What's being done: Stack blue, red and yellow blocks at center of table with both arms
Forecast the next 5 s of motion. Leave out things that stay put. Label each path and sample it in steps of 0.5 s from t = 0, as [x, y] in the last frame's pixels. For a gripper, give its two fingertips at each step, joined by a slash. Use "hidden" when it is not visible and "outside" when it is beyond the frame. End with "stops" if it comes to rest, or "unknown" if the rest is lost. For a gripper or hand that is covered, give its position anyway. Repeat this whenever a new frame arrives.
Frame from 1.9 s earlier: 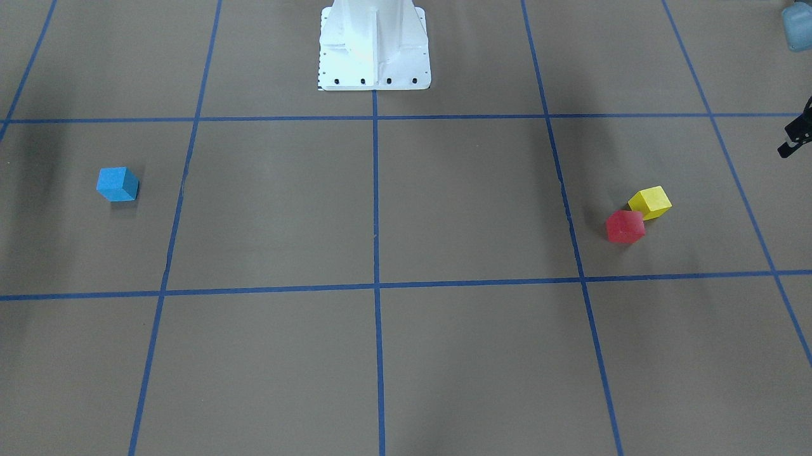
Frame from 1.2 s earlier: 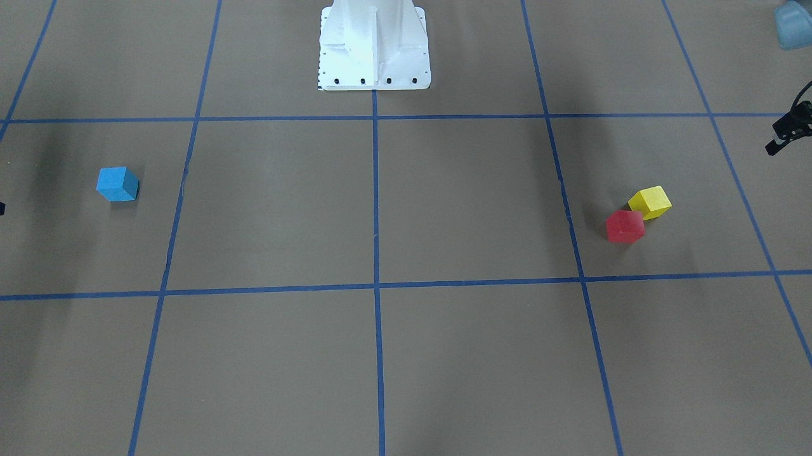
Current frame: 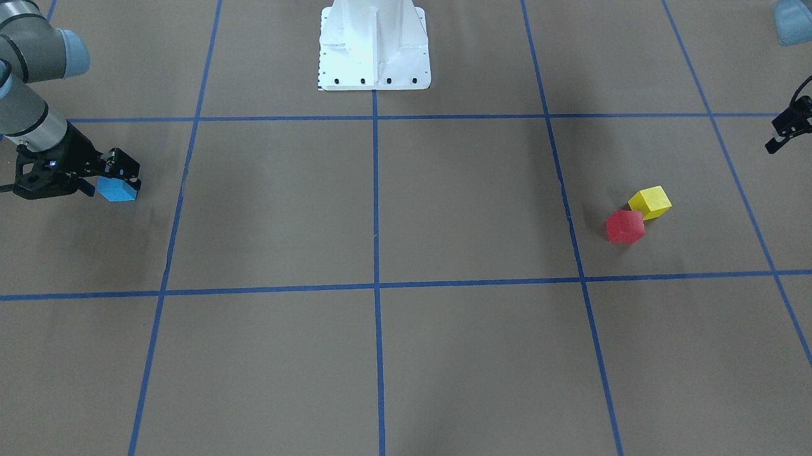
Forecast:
blue block: [118, 184] [118, 184] [179, 214] [231, 241] hidden hidden hidden hidden [378, 243] stops
robot's left gripper: outside/[770, 152] outside/[769, 150] outside/[769, 150] outside/[769, 150] outside/[769, 150] outside/[769, 150] outside/[769, 150] [801, 160]/[757, 157] [749, 206]/[701, 202] [688, 232]/[641, 225] [666, 233]/[622, 227]
robot's right gripper: [139, 188]/[96, 194] [136, 187]/[104, 191] [165, 202]/[140, 205] [273, 253]/[246, 253] [363, 251]/[337, 252] [389, 248]/[363, 248] [391, 246]/[365, 246] [401, 241]/[361, 242] [381, 228]/[334, 231] [315, 221]/[268, 224] [309, 222]/[263, 225]

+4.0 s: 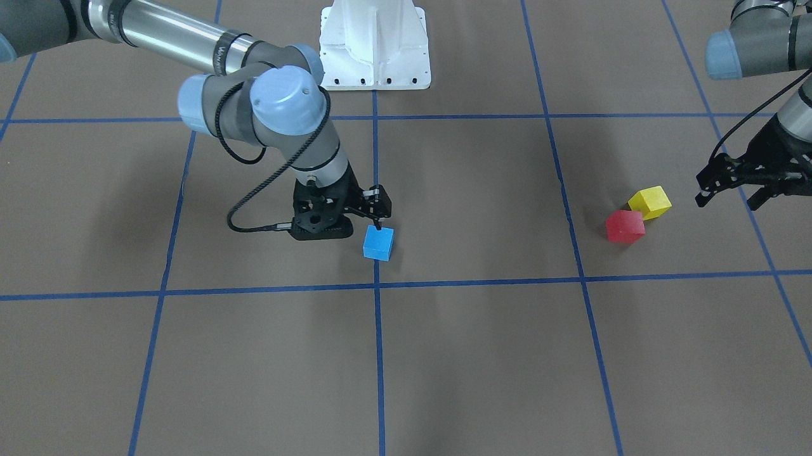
red block: [624, 227] [624, 227] [624, 227] [624, 227] [623, 227] [602, 226] [532, 223] [461, 221] hidden hidden [379, 232]
robot's left gripper: [748, 208]/[699, 204] [686, 232]/[640, 225] [666, 233]/[622, 227] [660, 232]/[616, 226] [645, 227]/[603, 223] [633, 227]/[605, 224] [593, 226]/[568, 224] [481, 218]/[452, 218] [408, 226]/[379, 225] [400, 234]/[372, 231] [395, 232]/[368, 227]
robot's right gripper: [378, 227]/[331, 230] [314, 221]/[267, 224] [309, 222]/[263, 225] [308, 222]/[262, 225] [306, 222]/[260, 225] [282, 220]/[235, 222] [207, 223]/[158, 224] [106, 224]/[53, 228] [83, 227]/[30, 231] stops

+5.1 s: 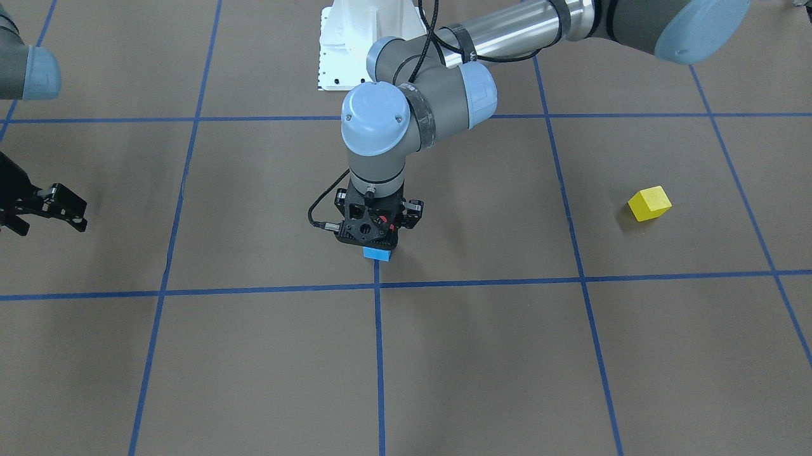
robot's left gripper: [393, 230]/[366, 225] [390, 231]/[363, 226] [389, 238]/[362, 233] [390, 237]/[363, 232] [391, 237]/[364, 231] [393, 236]/[366, 231] [396, 233]/[360, 227] [397, 224]/[349, 214] [501, 198]/[452, 188] [657, 186]/[608, 180] [689, 196]/[646, 199]

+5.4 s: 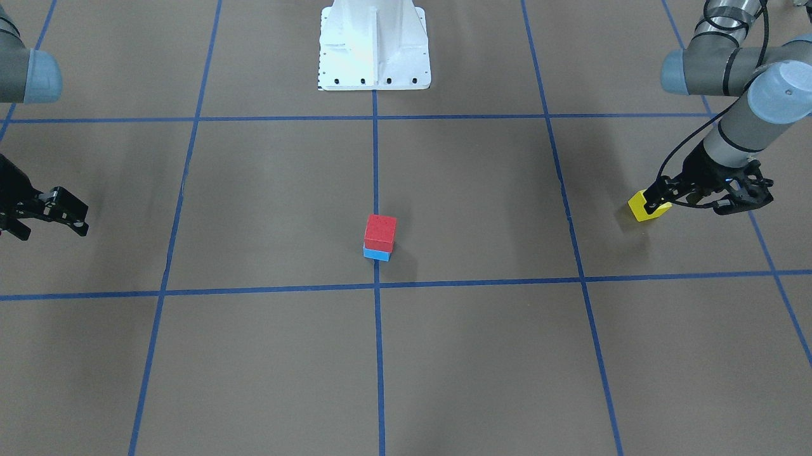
yellow block: [650, 203] [642, 199] [635, 196] [627, 193] [537, 200] [469, 207] [422, 213] [378, 218] stops
robot's left gripper: [686, 204]/[647, 211] [679, 204]/[641, 212] [668, 202]/[632, 210] [637, 193]/[615, 196] [556, 201]/[530, 204] [434, 214]/[403, 214] [396, 217]/[367, 215] [393, 220]/[363, 217] stops

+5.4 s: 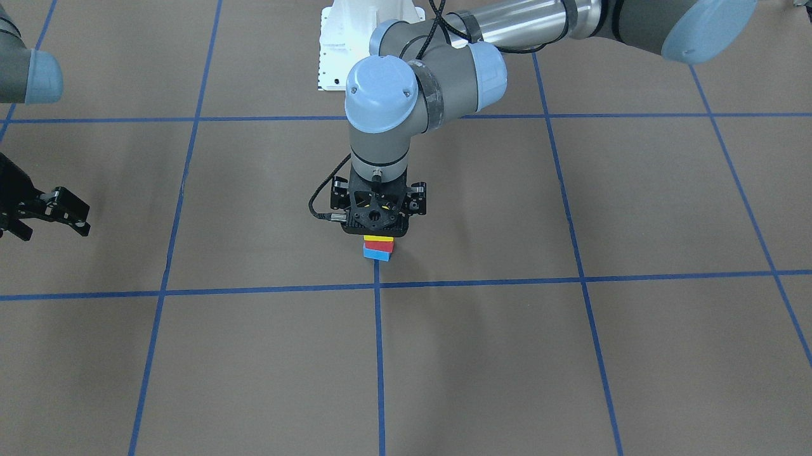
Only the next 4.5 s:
robot's left gripper: [402, 220]/[353, 216] [449, 184]/[396, 180] [644, 174]/[588, 167] outside/[761, 172] outside outside outside outside outside outside
robot's right gripper: [86, 232]/[32, 237] [81, 233]/[28, 237] [46, 236]/outside [2, 231]/outside outside outside outside outside stops

